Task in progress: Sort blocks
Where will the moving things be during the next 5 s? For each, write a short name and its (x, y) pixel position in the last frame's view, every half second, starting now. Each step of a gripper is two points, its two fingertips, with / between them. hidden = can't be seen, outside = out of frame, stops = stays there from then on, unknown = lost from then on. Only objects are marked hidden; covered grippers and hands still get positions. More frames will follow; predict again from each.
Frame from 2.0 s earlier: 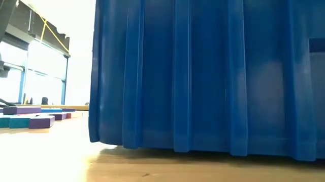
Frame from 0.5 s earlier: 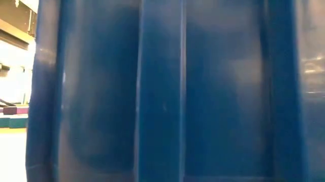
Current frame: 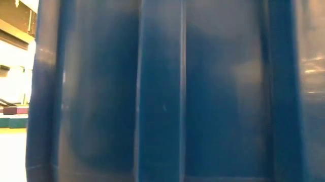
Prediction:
blue plastic bin: (198, 83) (198, 83) (198, 83) (207, 83) (213, 83) (213, 83) (206, 84) (193, 86) (192, 86) (185, 87) (165, 91)

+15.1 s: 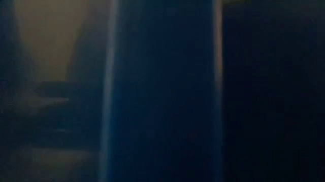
blue plastic bin: (162, 91) (162, 91) (162, 91) (164, 90) (173, 82) (175, 81) (175, 81) (179, 80) (196, 74) (196, 71) (193, 69)

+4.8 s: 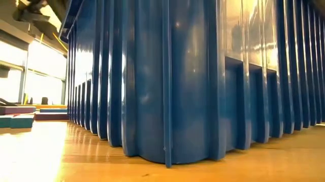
blue plastic bin: (193, 69) (193, 69) (196, 66) (204, 64) (204, 75) (197, 78) stops
left gripper: (66, 47)/(71, 42) (66, 51)/(72, 47) (74, 56)/(79, 52) (92, 55)/(97, 52) (112, 60)/(117, 58) (119, 68)/(125, 67) (113, 47)/(130, 42) (115, 10)/(120, 2) (68, 9)/(81, 2) (43, 47)/(53, 41) (31, 104)/(39, 99)
right gripper: outside outside outside outside (243, 55)/(247, 56) (236, 70)/(240, 71) (232, 59)/(246, 62) (226, 16)/(234, 21) outside outside outside

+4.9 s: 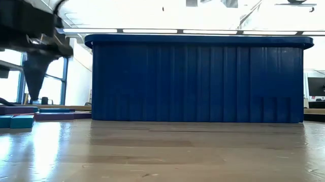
teal block: (22, 121) (27, 121) (29, 119) hidden hidden hidden hidden hidden hidden hidden hidden
left gripper: (34, 101)/(38, 95) (20, 126)/(49, 120) (30, 124)/(49, 116) outside outside outside outside outside outside outside outside
right gripper: outside outside outside outside outside outside outside outside outside (217, 25)/(225, 27) (218, 66)/(226, 68)

